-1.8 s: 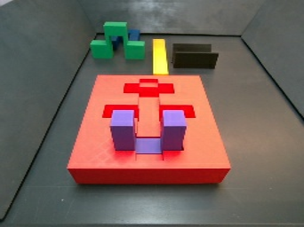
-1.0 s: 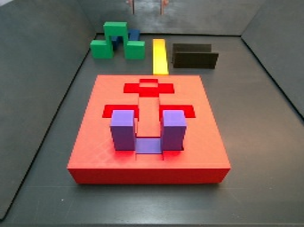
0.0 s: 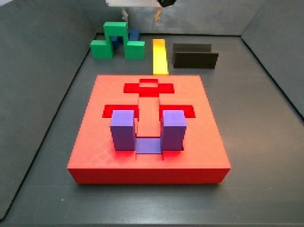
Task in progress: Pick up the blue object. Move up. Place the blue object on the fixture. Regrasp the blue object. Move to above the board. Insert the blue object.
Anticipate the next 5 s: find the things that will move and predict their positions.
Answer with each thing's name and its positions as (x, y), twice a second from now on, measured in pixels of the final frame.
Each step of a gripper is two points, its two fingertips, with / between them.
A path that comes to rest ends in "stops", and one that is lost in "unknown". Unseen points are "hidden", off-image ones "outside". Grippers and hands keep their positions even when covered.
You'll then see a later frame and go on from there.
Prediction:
blue U-shaped block: (124, 39) (124, 39) (124, 39) (124, 39) (124, 39) (123, 38) (122, 36) (122, 28) (122, 20) hidden hidden
gripper: (153, 28)/(129, 28) (150, 36)/(126, 35) (148, 41)/(124, 39) (146, 46)/(123, 44) (138, 45)/(128, 45) (138, 45)/(127, 44) (137, 45)/(126, 44) (137, 37)/(126, 37) (136, 28)/(125, 28) (153, 0)/(140, 0) outside

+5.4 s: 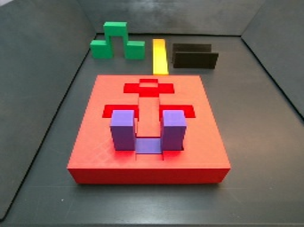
blue U-shaped block: hidden (165, 5) (179, 22) (191, 33) (196, 40) (200, 42) (202, 43) (200, 45) stops
gripper: outside outside (202, 15)/(187, 18) (213, 27)/(198, 30) (218, 37)/(204, 39) (221, 37)/(207, 38) (223, 40)/(209, 42) (222, 44)/(208, 44) (233, 42)/(202, 44) (234, 38)/(203, 40) (232, 38)/(202, 38)

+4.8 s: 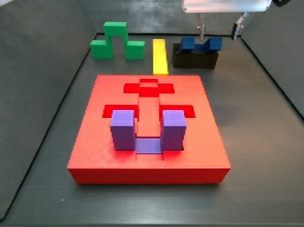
blue U-shaped block: (199, 47) (199, 47) (199, 47) (199, 47) (199, 47) (199, 47) (200, 47) (202, 46) (202, 45) (203, 44) (207, 30)
gripper: (233, 38)/(203, 39) (230, 39)/(201, 41) (229, 38)/(199, 42) (233, 37)/(202, 41) (234, 42)/(204, 44) (233, 43)/(202, 45) (231, 44)/(200, 46) (222, 43)/(209, 44) (223, 41)/(209, 42) (226, 40)/(212, 41) (230, 28)/(215, 29)

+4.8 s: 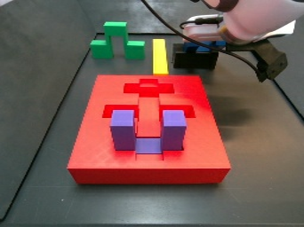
blue U-shaped block: (203, 44) (212, 8) hidden hidden hidden hidden hidden (165, 33) (156, 57) (152, 63) (149, 64)
gripper: (225, 40)/(211, 41) outside outside outside outside outside outside (201, 22)/(178, 22) (184, 48)/(163, 49) (182, 52)/(162, 53) (178, 53)/(158, 55)

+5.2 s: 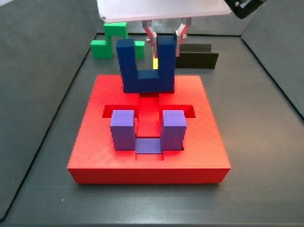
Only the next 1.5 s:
blue U-shaped block: (147, 64) (146, 65) (146, 68) (147, 76)
gripper: (176, 54)/(156, 55) (174, 55)/(155, 56) (174, 56)/(155, 57) (173, 69)/(155, 70)

